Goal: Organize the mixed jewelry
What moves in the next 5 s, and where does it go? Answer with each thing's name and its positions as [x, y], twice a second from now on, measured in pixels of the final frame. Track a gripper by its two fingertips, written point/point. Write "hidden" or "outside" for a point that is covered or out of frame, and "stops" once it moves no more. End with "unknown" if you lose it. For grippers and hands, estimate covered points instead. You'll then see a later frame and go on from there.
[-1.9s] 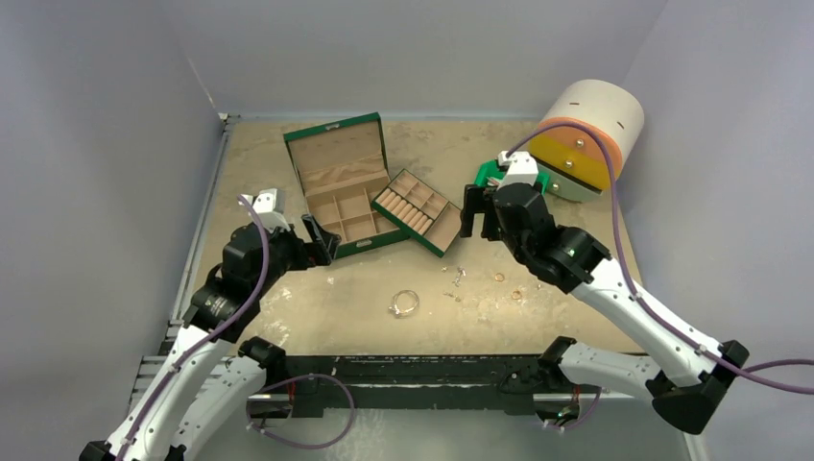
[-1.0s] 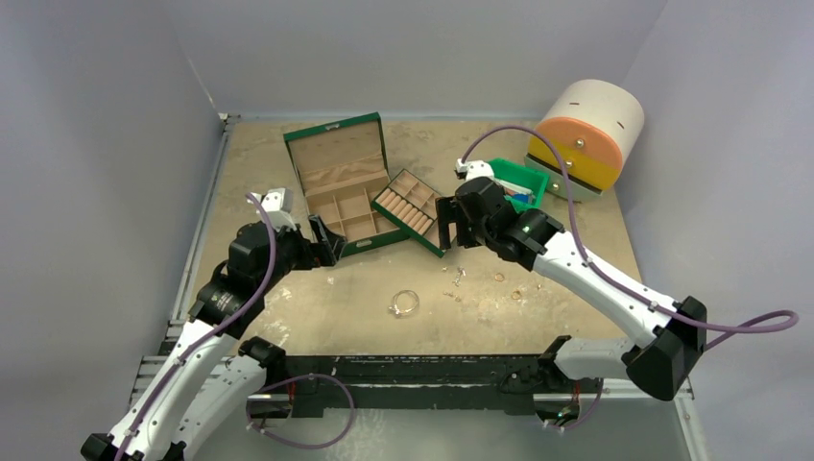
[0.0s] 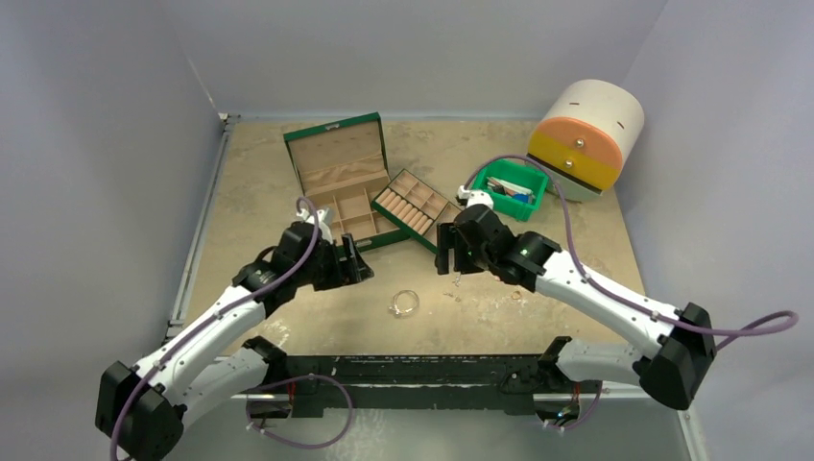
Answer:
silver bangle bracelet: [404, 303] [404, 303] [404, 303] [404, 303] [406, 304] [404, 304] [397, 284] [378, 237] [347, 209] [346, 204] [352, 207]
robot's left gripper: [347, 278]/[372, 273] [372, 300]/[394, 297] [382, 296]/[399, 296] [390, 299]/[402, 300] [397, 300]/[403, 301] [394, 301]/[396, 302] [398, 285]/[399, 285] [366, 229]/[368, 229] [338, 203]/[340, 203] [337, 198]/[338, 198] [345, 203]/[346, 202]
robot's right gripper: [437, 261]/[468, 258] [454, 264]/[486, 263] [460, 264]/[492, 265] [462, 263]/[493, 264] [462, 263]/[493, 265] [462, 264]/[494, 265] [463, 266]/[495, 267] [462, 266]/[493, 269] stops

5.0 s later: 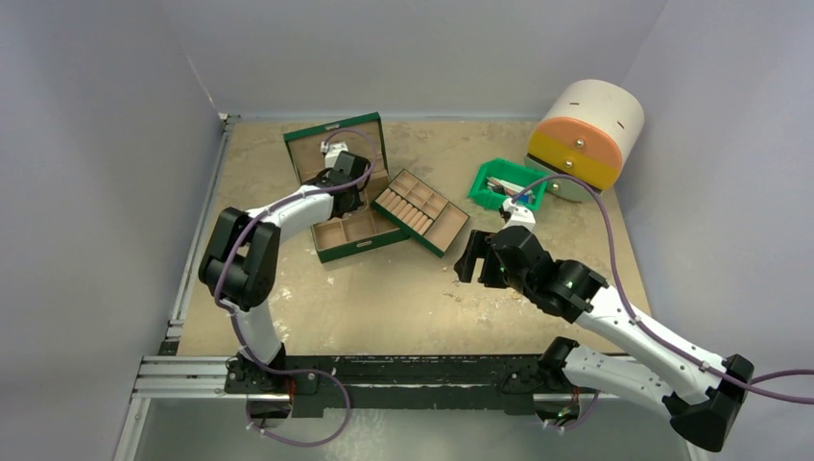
robot's left gripper: [345, 203]/[346, 202] [342, 203]/[343, 203] [339, 204]/[346, 203] [336, 180]/[348, 177] [332, 186]/[348, 182] [331, 231]/[348, 231] [334, 232]/[351, 233] [330, 230]/[347, 232] stops
robot's right gripper: [457, 266]/[488, 268] [457, 266]/[488, 269] [456, 267]/[488, 269] [457, 266]/[489, 269] [466, 259]/[502, 260] [477, 248]/[513, 247] [449, 233]/[480, 239] [443, 209]/[462, 221] [439, 206]/[452, 217] [435, 213]/[443, 220] [437, 217]/[437, 217]

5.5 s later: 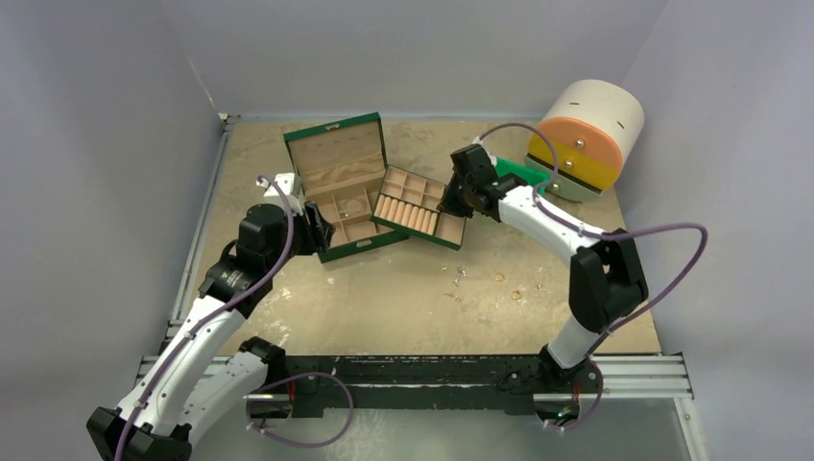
green insert tray with beige compartments: [422, 208] [430, 232] [425, 270] [411, 316] [409, 333] stops
robot's left gripper: [314, 226]/[332, 226] [305, 224]/[324, 223] [304, 224]/[324, 223] [304, 224]/[324, 223] [304, 224]/[324, 223] [305, 225]/[324, 223] [305, 225]/[324, 224] [301, 223]/[321, 222] [286, 225]/[306, 221] [282, 229]/[302, 224] [277, 231]/[298, 226]
robot's right gripper: [441, 208]/[441, 208] [448, 215]/[448, 215] [425, 252]/[425, 252] [397, 305]/[397, 305] [390, 327]/[390, 327] [390, 328]/[388, 326] [379, 300]/[376, 296] [384, 267]/[402, 248] [385, 283]/[403, 282] [378, 310]/[394, 316] [382, 321]/[393, 328]

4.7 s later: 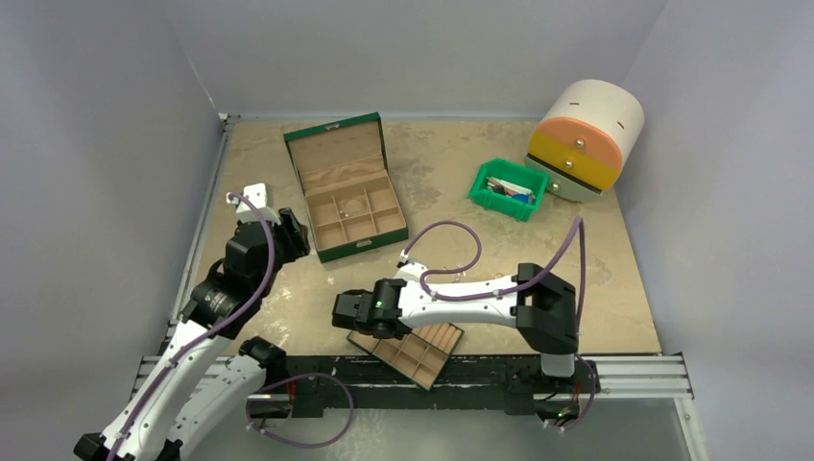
green insert tray with beige compartments: [406, 336] [406, 336] [406, 336] [406, 336] [406, 336] [404, 333] [401, 303] [394, 240] [380, 191] [367, 189] [361, 198]
robot's left gripper: [284, 230]/[304, 226] [274, 232]/[294, 226] [271, 232]/[292, 226] [273, 232]/[294, 227] [274, 232]/[294, 227] [273, 232]/[294, 227] [265, 232]/[286, 225] [251, 233]/[272, 224] [241, 235]/[261, 224] stops
robot's right gripper: [381, 315]/[395, 321] [384, 323]/[394, 330] [386, 325]/[395, 331] [388, 324]/[394, 328] [392, 325]/[392, 326] [392, 324]/[392, 324] [385, 292]/[385, 292] [385, 236]/[385, 236] [367, 189]/[367, 189] [356, 192]/[356, 192] [350, 202]/[350, 202]

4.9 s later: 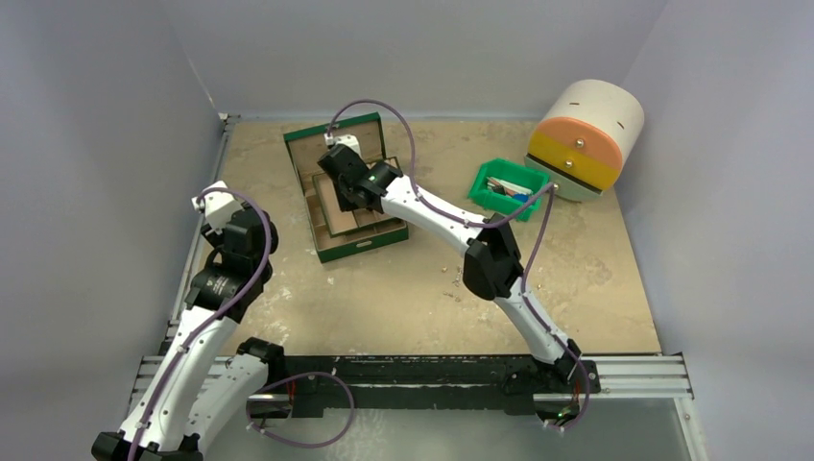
green insert tray with beige compartments: [361, 197] [361, 201] [359, 206] [356, 210] stops
robot's left gripper: [235, 236]/[255, 224] [236, 235]/[256, 224] [237, 235]/[256, 223] [237, 235]/[256, 223] [237, 235]/[257, 223] [238, 235]/[257, 223] [241, 235]/[261, 224] [249, 234]/[268, 224] stops
robot's right gripper: [350, 200]/[350, 200] [349, 207]/[349, 207] [347, 210]/[347, 210] [343, 214]/[343, 214] [337, 218]/[340, 217] [333, 220]/[340, 219] [345, 203]/[356, 200] [389, 193]/[404, 191] [392, 199]/[407, 197] [389, 207]/[404, 206] [388, 208]/[403, 206]

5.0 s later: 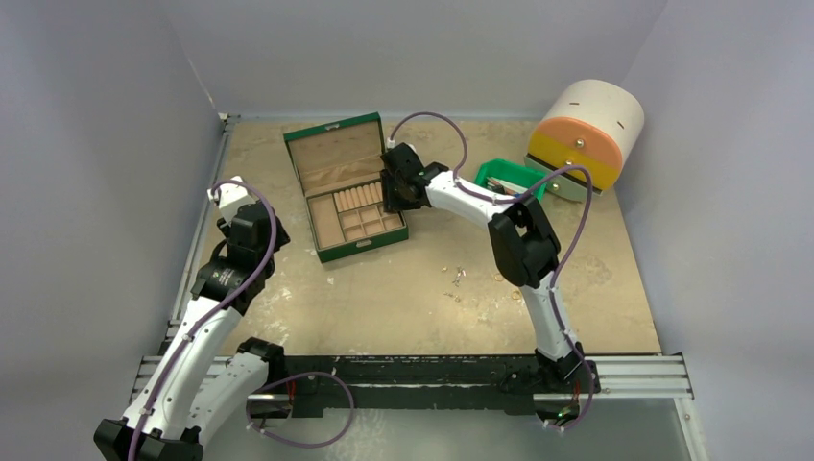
green insert tray with beige compartments: [355, 213] [356, 213] [362, 214] [388, 216] [406, 216] stops
green hinged jewelry box: [345, 187] [346, 188] [353, 189] [383, 190] [402, 189] stops
robot's right gripper: [388, 208]/[403, 207] [393, 208]/[400, 207] [402, 208]/[405, 208] [434, 217]/[437, 217] [449, 216]/[452, 216] [447, 212]/[454, 212] [452, 201]/[470, 200] [479, 230]/[498, 231] [463, 255]/[478, 257] [433, 261]/[446, 262] [435, 263]/[445, 264]

